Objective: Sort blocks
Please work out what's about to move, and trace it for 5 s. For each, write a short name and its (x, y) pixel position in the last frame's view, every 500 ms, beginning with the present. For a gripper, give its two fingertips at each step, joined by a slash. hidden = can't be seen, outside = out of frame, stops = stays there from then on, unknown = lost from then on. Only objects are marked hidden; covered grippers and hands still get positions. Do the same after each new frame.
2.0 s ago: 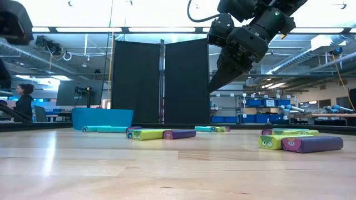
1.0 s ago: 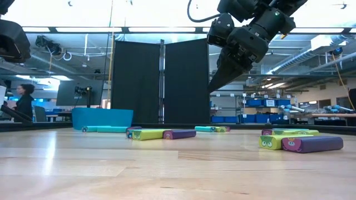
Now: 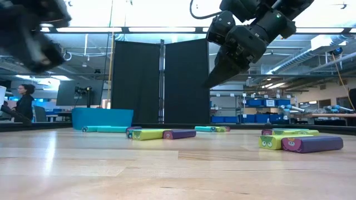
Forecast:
purple block: (135, 130) (135, 130) (135, 130) (135, 130) (140, 130) (142, 131) (142, 131) (142, 131) (149, 127) (178, 101) (200, 51)
robot's left gripper: (36, 63)/(36, 63) (103, 73)/(103, 73) (125, 95)/(125, 95) (127, 121)/(127, 121) (143, 125)/(143, 125) (148, 121)/(152, 119) (137, 126)/(144, 125) (137, 135)/(142, 135) (145, 132)/(146, 132) (177, 105)/(177, 104) (198, 54)/(198, 50)
robot's right gripper: (203, 88)/(203, 88) (204, 94)/(204, 94) (216, 86)/(216, 86) (221, 90)/(221, 90) (221, 89)/(221, 90) (221, 90)/(221, 90) (221, 89)/(221, 89) (221, 89)/(221, 89) (221, 89)/(221, 90) (220, 79)/(220, 80) (222, 58)/(222, 60)

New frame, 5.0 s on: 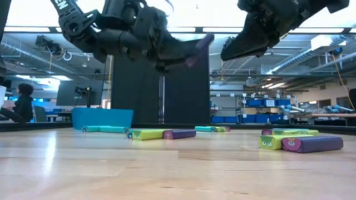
purple block: (200, 51) (194, 27) (195, 16) (206, 9) (212, 6) (213, 6) (257, 11) (313, 16) hidden hidden hidden
robot's left gripper: (198, 54)/(198, 50) (193, 35)/(192, 29) (194, 26)/(193, 20) (206, 16)/(206, 10) (214, 12)/(214, 6) (214, 19)/(214, 9) (214, 33)/(215, 24) (211, 41)/(213, 34) (211, 44)/(213, 37) (210, 49)/(212, 42) (210, 48)/(212, 42)
robot's right gripper: (222, 58)/(222, 60) (209, 29)/(210, 37) (209, 4)/(210, 21) outside/(210, 8) outside/(210, 4) outside/(210, 5) outside/(228, 5) (284, 11)/(279, 21) outside outside outside

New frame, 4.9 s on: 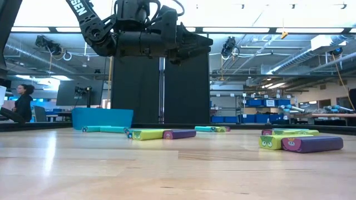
lime green block: (295, 135) (295, 135) (295, 135) (295, 135) (295, 135) (295, 135) (295, 135) (295, 135) (295, 135) (292, 135) (288, 119)
purple block: (280, 133) (280, 133) (280, 133) (280, 133) (280, 133) (280, 133) (280, 133) (280, 133) (280, 133) (275, 133) (272, 133)
robot's left gripper: (210, 48)/(212, 42) (210, 48)/(212, 42) (210, 49)/(212, 42) (210, 49)/(212, 42) (209, 54)/(211, 48) (199, 58)/(200, 54) (196, 63)/(197, 59) stops
robot's right gripper: outside outside outside outside outside (327, 104)/(324, 104) (316, 120)/(304, 118) (316, 125)/(300, 122) (319, 129)/(302, 126) (320, 139)/(307, 137) (319, 125)/(309, 124)

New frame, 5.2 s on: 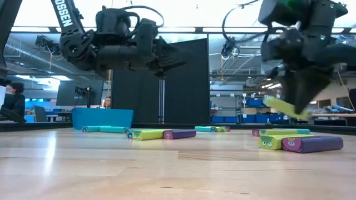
lime green block: (286, 108) (227, 74) (203, 49) (200, 42) (200, 40) (200, 37) (187, 32) (136, 56) (118, 73) hidden hidden
robot's left gripper: (192, 57)/(192, 53) (173, 54)/(172, 52) (181, 50)/(181, 46) (193, 39)/(194, 30) (203, 32)/(204, 24) (204, 30)/(204, 25) (192, 27)/(191, 24) (142, 56)/(142, 55) (122, 75)/(123, 74) (111, 93)/(113, 92) (112, 102)/(113, 102)
robot's right gripper: (296, 113)/(289, 113) (221, 76)/(220, 77) (202, 53)/(202, 55) (200, 48)/(200, 50) (199, 46)/(200, 48) (200, 46)/(200, 48) (208, 64)/(209, 65) (212, 69)/(212, 69) stops

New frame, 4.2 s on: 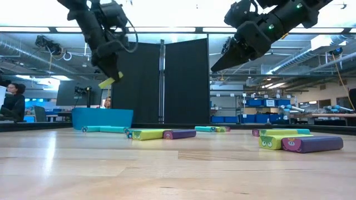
robot's left gripper: (116, 83)/(118, 82) (112, 95)/(114, 95) (110, 108)/(112, 108) (109, 117)/(111, 117) (107, 122)/(108, 123) (106, 122)/(108, 123) (105, 122)/(107, 123) (106, 122)/(108, 123) (108, 123)/(111, 124) (107, 126)/(109, 126) (109, 125)/(112, 126)

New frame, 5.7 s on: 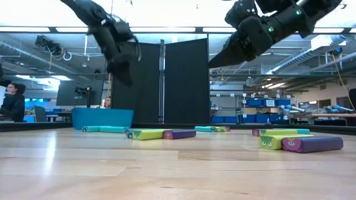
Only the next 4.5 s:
teal block: (115, 129) (115, 129) (115, 129) (115, 129) (115, 129) (115, 129) (115, 129) (121, 123) (118, 96) (57, 63)
robot's left gripper: (129, 84)/(132, 83) (141, 66)/(140, 64) (138, 84)/(134, 83) (115, 105)/(107, 104) (120, 115)/(113, 115) (119, 125)/(111, 126) (118, 131)/(111, 133) (124, 124)/(120, 125) (124, 102)/(121, 101) (70, 68)/(67, 62)
robot's right gripper: (208, 67)/(208, 67) (211, 70)/(211, 70) (211, 70)/(211, 70) (212, 71)/(212, 71) (213, 73)/(213, 73) stops

